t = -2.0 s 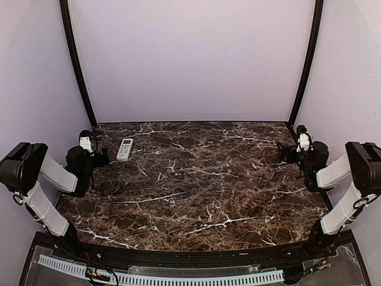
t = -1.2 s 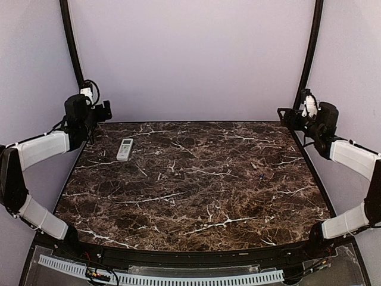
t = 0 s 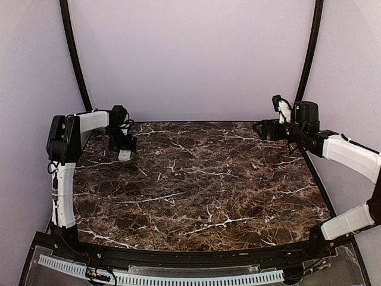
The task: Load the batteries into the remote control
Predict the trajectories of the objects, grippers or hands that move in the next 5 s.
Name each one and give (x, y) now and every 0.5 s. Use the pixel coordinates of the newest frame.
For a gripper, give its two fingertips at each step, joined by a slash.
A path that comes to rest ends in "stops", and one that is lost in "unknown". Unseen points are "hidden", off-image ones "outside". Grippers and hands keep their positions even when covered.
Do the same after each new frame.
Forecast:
white remote control: (125, 150) (128, 152) (174, 106) (191, 113) (197, 111) (199, 105) (200, 102) (200, 102) (202, 103) (200, 115) (199, 127)
white battery cover: hidden hidden hidden hidden hidden hidden (198, 121) (198, 122) (201, 123) (205, 133) (209, 143)
robot's left gripper: (120, 152)/(136, 152) (124, 153)/(134, 153) (167, 106)/(175, 114) (192, 113)/(194, 129) (193, 116)/(195, 132) (181, 107)/(196, 124) (191, 113)/(200, 120) (194, 114)/(198, 117) (195, 117)/(198, 120) (192, 111)/(194, 115) (191, 109)/(198, 125)
robot's right gripper: (253, 126)/(271, 124) (253, 126)/(270, 124) (240, 106)/(245, 92) (206, 101)/(197, 75) (189, 113)/(184, 98) (192, 82)/(204, 80) (190, 89)/(203, 88) (189, 89)/(202, 89) (192, 98)/(202, 84) (204, 110)/(200, 103) (202, 110)/(200, 108)

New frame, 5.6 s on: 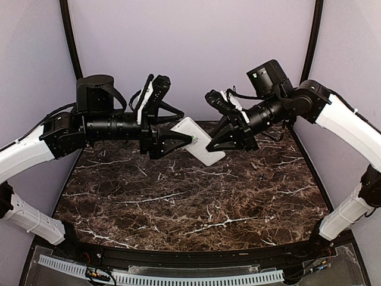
white remote control: (198, 141) (191, 133) (185, 124) (181, 120) (177, 116) (176, 114) (175, 112) (175, 113) (172, 116) (172, 117) (138, 108)
white battery cover: (214, 155) (210, 143) (207, 131) (205, 126) (203, 121) (200, 119) (198, 117) (198, 118) (195, 123) (193, 125) (211, 131)
robot's left gripper: (184, 115)/(191, 139) (195, 142)/(196, 145) (182, 123)/(184, 126) (174, 114)/(175, 117) (173, 114)/(174, 117) (172, 115)/(174, 118) (170, 112)/(172, 115) (170, 112)/(172, 115) (169, 115)/(171, 117) (170, 119)/(172, 121) (135, 107)/(139, 109)
robot's right gripper: (207, 148)/(206, 145) (206, 149)/(205, 145) (197, 137)/(201, 115) (192, 117)/(191, 111) (194, 121)/(193, 118) (197, 124)/(196, 116) (197, 128)/(197, 121) (197, 128)/(197, 125) (198, 128)/(198, 126) (195, 126)/(195, 125) (213, 122)/(214, 122)

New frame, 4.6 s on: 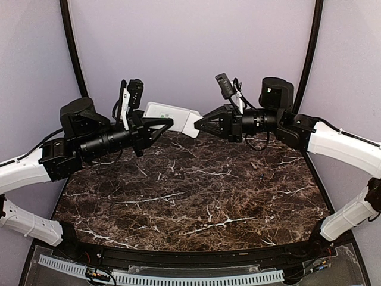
white remote control: (171, 117) (128, 105) (123, 109) (126, 111) (150, 118) (158, 120) (166, 123) (178, 154) (187, 199) (188, 211) (186, 211)
white battery cover: (192, 125) (216, 132) hidden (233, 172) (233, 172) (233, 172) (233, 172) (233, 172) hidden hidden (233, 172)
robot's left gripper: (169, 117)/(171, 120) (128, 106)/(132, 107) (123, 110)/(127, 111) (126, 113)/(130, 114) (147, 118)/(150, 120) (167, 128)/(169, 130) (168, 127)/(170, 129) (144, 114)/(163, 123) (107, 110)/(133, 112) (106, 112)/(133, 115) (107, 113)/(133, 117)
robot's right gripper: (195, 125)/(195, 124) (216, 133)/(217, 132) (229, 166)/(230, 165) (217, 177)/(228, 166) (184, 141)/(197, 109) (164, 140)/(175, 106) (166, 135)/(172, 115) (178, 159)/(181, 140) (193, 218)/(193, 205) (187, 219)/(188, 206) (189, 219)/(190, 202)

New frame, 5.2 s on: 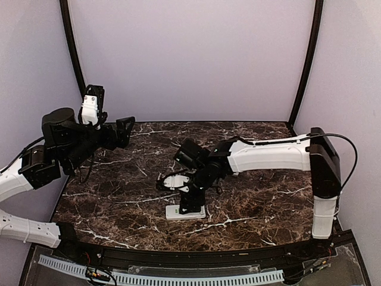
small dark purple battery: (261, 177) (261, 177) (261, 177) (261, 177) (261, 177) (261, 177) (261, 177) (241, 166) (230, 160) (224, 170) (224, 175)
robot's left gripper: (107, 114)/(134, 119) (116, 133)/(141, 145) (109, 162)/(130, 173) (107, 165)/(127, 174) (127, 168)/(148, 179) (138, 165)/(158, 177) (142, 167)/(161, 181) (158, 174)/(170, 195) (173, 200)/(172, 224) (176, 206)/(176, 226) (181, 209)/(181, 222)
robot's right gripper: (181, 213)/(183, 195) (212, 148)/(229, 142) (261, 162)/(274, 163) (267, 163)/(276, 165) (262, 169)/(269, 170) (260, 175)/(265, 176) (263, 179)/(264, 179) (233, 163)/(234, 162) (230, 162)/(230, 162) (221, 174)/(222, 174) (224, 176)/(224, 176)

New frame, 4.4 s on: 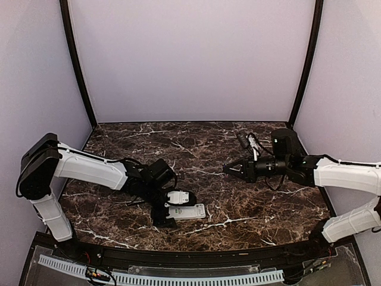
white remote control: (185, 212) (188, 213) (191, 215) (193, 216) (193, 216) (193, 216) (193, 216) (194, 217) (195, 218) (197, 214) (198, 209)
small dark purple battery: (224, 169) (224, 174) (223, 182) (224, 184) (222, 186) (219, 189) (216, 192) (211, 199) (206, 207) (208, 202) (209, 197)
robot's left gripper: (176, 205)/(176, 227) (180, 209)/(180, 222) (183, 210)/(184, 224) (185, 211)/(185, 225) (185, 211)/(186, 225) (183, 211)/(184, 230) (179, 210)/(181, 231) (178, 211)/(181, 231) (180, 215)/(182, 230) (181, 215)/(182, 229) (182, 206)/(187, 219)
robot's right gripper: (224, 170)/(225, 169) (223, 175)/(224, 175) (222, 190)/(222, 189) (224, 185)/(224, 184) (222, 175)/(223, 174) (218, 186)/(219, 186) (215, 192)/(216, 192) (203, 205)/(204, 205) (204, 206)/(204, 205) (205, 204)/(206, 203) (210, 199)/(211, 198)

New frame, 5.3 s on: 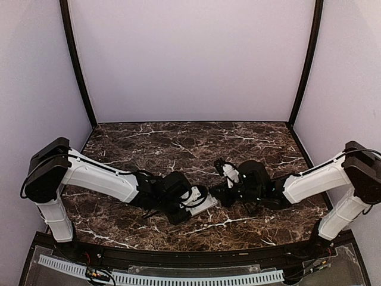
robot's right gripper: (210, 191)/(210, 190) (206, 192)/(207, 191) (208, 193)/(208, 193) (210, 194)/(211, 194) (212, 195)/(213, 194) (212, 194)/(213, 193) (212, 194)/(213, 194) (213, 196)/(213, 195) (213, 197)/(214, 196) stops

